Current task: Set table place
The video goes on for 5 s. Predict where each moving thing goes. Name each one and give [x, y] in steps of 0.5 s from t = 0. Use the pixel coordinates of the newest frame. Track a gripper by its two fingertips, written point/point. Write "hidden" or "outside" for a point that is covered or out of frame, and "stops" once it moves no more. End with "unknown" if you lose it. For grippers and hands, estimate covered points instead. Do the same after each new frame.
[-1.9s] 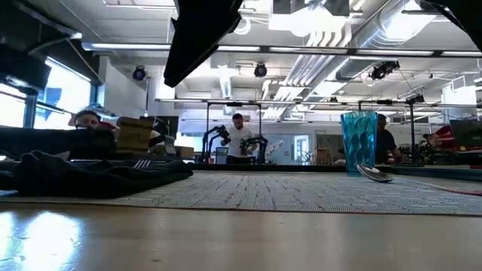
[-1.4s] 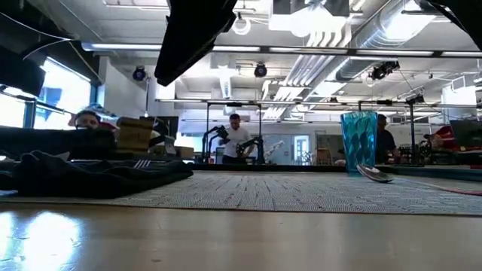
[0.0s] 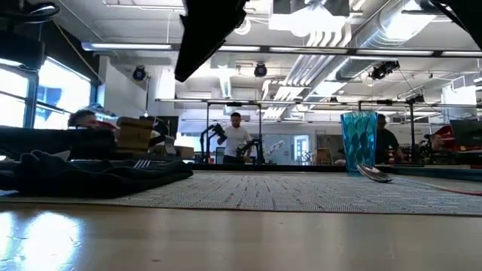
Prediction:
left gripper: outside outside outside outside outside [18, 136]/[24, 135] [24, 132]/[31, 131] [33, 125]/[43, 123] [42, 117]/[55, 115] [37, 118]/[51, 117] [29, 120]/[43, 119]
right gripper: [177, 78]/[182, 81] [204, 71]/[208, 73] [203, 76]/[206, 78] [204, 76]/[208, 78] [210, 69]/[214, 71] [228, 47]/[232, 49] [232, 49]/[236, 51] [228, 68]/[232, 70] [224, 86]/[227, 90] [224, 87]/[228, 92] [255, 95]/[258, 99]

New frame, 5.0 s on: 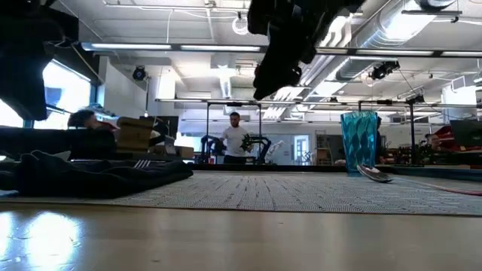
woven grey placemat: [252, 190] [252, 190] [252, 190] [252, 190] [252, 190] [252, 190] [252, 190] [252, 190] [258, 187] [272, 181] [277, 179]
black cloth napkin: [87, 177] [87, 177] [87, 177] [87, 177] [87, 177] [87, 177] [87, 177] [87, 177] [102, 176] [143, 173] [168, 172]
metal fork: [130, 167] [130, 167] [130, 167] [130, 167] [130, 167] [130, 167] [130, 167] [130, 167] [134, 167] [158, 167] [174, 167]
spoon with orange handle: [410, 181] [410, 181] [410, 181] [410, 181] [410, 181] [410, 181] [410, 181] [410, 181] [399, 179] [371, 176] [357, 173]
left gripper: [29, 120]/[43, 119] [23, 159]/[37, 157] [18, 176]/[33, 173] [18, 177]/[33, 174] [32, 172]/[46, 169] [40, 164]/[55, 162] [18, 168]/[32, 166] [2, 177]/[14, 175] [0, 179]/[12, 176] [0, 178]/[12, 176] [6, 162]/[17, 160]
right gripper: [255, 95]/[258, 99] [248, 102]/[252, 108] [245, 105]/[249, 112] [245, 106]/[248, 112] [244, 106]/[248, 112] [243, 105]/[247, 112] [243, 116]/[247, 123] [266, 158]/[271, 163] [275, 176]/[280, 179] [276, 176]/[280, 178] [268, 150]/[273, 152]

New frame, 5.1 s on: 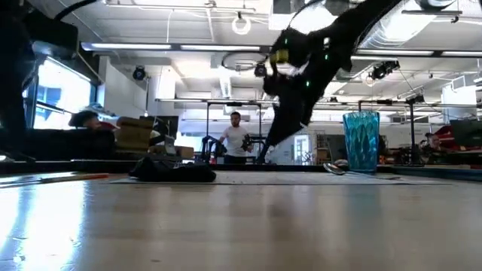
knife with orange handle: [48, 180] [48, 180] [75, 183] [102, 185] [107, 186] [107, 186] [107, 186] [107, 187] [107, 188] [97, 185] [109, 189]
left gripper: [8, 157]/[18, 156] [0, 179]/[0, 177] [35, 158]/[39, 156] [70, 137]/[77, 134] [78, 145]/[91, 142] [81, 161]/[97, 157] [88, 169]/[110, 164] [82, 181]/[110, 175] [82, 190]/[109, 185] [108, 190]/[120, 187] [142, 192]/[149, 188]
right gripper: [266, 143]/[271, 145] [267, 132]/[273, 137] [249, 115]/[256, 126] [231, 98]/[239, 114] [220, 96]/[229, 114] [210, 97]/[222, 115] [205, 96]/[218, 115] [201, 95]/[215, 114] [200, 122]/[215, 141] [203, 123]/[218, 147] [217, 172]/[223, 172]

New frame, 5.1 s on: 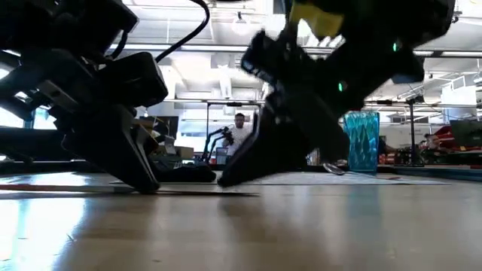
left gripper: [148, 193]/[156, 189] [132, 170]/[141, 166] [115, 168]/[128, 166] [114, 186]/[128, 183] [123, 191]/[132, 187] [126, 192]/[134, 188] [116, 189]/[124, 185] [84, 177]/[93, 174] [48, 164]/[58, 160] [28, 161]/[53, 159] [19, 161]/[57, 161]
right gripper: [221, 185]/[224, 178] [221, 191]/[223, 180] [221, 194]/[222, 180] [220, 194]/[221, 178] [218, 192]/[219, 175] [218, 191]/[218, 173] [216, 177]/[218, 168] [218, 152]/[221, 155] [220, 126]/[224, 140] [217, 132]/[224, 145] [215, 146]/[225, 154]

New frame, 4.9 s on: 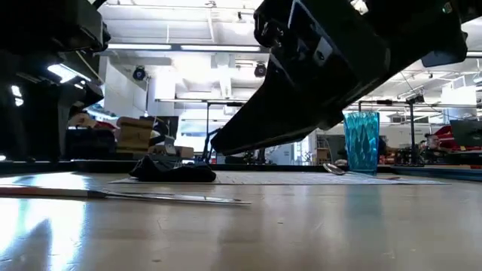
knife with orange handle: [113, 195] [113, 195] [113, 195] [113, 195] [113, 195] [113, 195] [123, 195] [137, 195] [145, 195] stops
left gripper: [15, 161]/[54, 161] [32, 160]/[70, 159] [50, 159]/[86, 158] [58, 158]/[92, 156] [43, 164]/[78, 161] [0, 190]/[39, 187] [13, 187]/[43, 185] [30, 176]/[54, 175] [51, 168]/[67, 166] [71, 162]/[80, 160] [81, 158]/[91, 154]
right gripper: [213, 145]/[224, 153] [220, 151]/[229, 158] [227, 158]/[235, 163] [232, 174]/[240, 179] [235, 199]/[242, 204] [235, 199]/[242, 204] [232, 176]/[238, 182] [227, 145]/[232, 152] [221, 124]/[227, 133] [213, 144]/[218, 149] [206, 202]/[205, 195]

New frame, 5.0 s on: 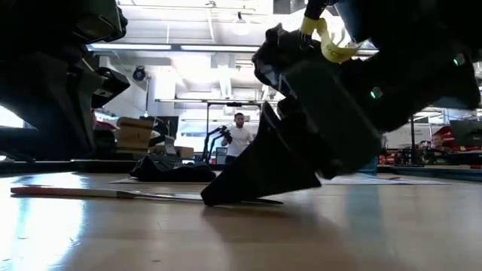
knife with orange handle: [143, 195] [142, 195] [131, 196] [122, 196] [123, 193] [124, 192] [120, 201] [112, 215] [139, 227] stops
left gripper: [81, 158]/[91, 154] [86, 157]/[96, 151] [96, 138]/[106, 132] [104, 131]/[114, 126] [102, 163]/[116, 159] [103, 192]/[122, 187] [120, 198]/[141, 191] [153, 180]/[161, 177] [132, 157]/[142, 152] [133, 163]/[142, 158] [140, 176]/[148, 172]
right gripper: [206, 202]/[205, 195] [198, 202]/[196, 195] [192, 200]/[190, 193] [192, 200]/[191, 192] [216, 200]/[213, 193] [233, 200]/[230, 193] [229, 197]/[226, 190] [222, 185]/[219, 180] [203, 144]/[208, 149] [192, 144]/[203, 155] [182, 155]/[199, 170]

